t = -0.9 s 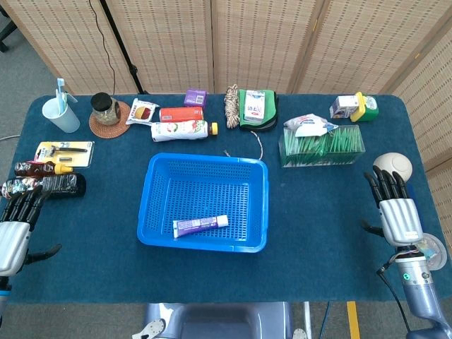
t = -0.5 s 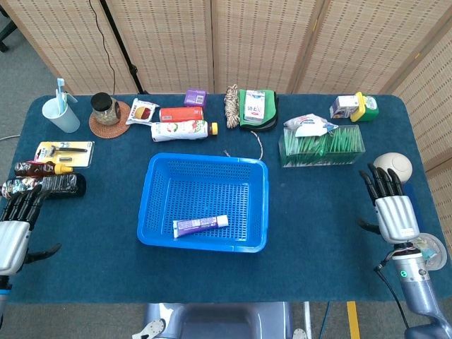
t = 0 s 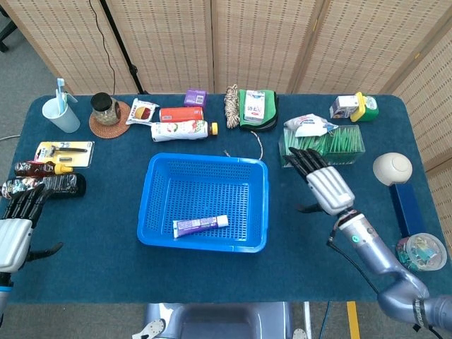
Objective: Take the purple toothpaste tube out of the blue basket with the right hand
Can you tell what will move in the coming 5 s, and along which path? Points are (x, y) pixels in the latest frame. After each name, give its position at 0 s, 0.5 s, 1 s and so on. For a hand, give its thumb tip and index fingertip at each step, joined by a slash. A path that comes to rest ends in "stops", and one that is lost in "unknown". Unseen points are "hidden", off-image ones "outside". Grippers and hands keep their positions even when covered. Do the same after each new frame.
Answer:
purple toothpaste tube: (201, 225) (201, 225) (201, 225) (201, 225) (201, 225) (200, 225) (200, 224) (199, 219) (200, 201) (238, 170) (313, 160)
right robot hand: (296, 208)/(285, 157) (242, 208)/(224, 157) (232, 225)/(208, 182) (237, 236)/(207, 196) (229, 238)/(201, 203) (221, 234)/(200, 210) (214, 228)/(202, 214) (212, 223)/(201, 209) (214, 205)/(204, 191) (252, 177)/(246, 162) (324, 170)/(321, 153)

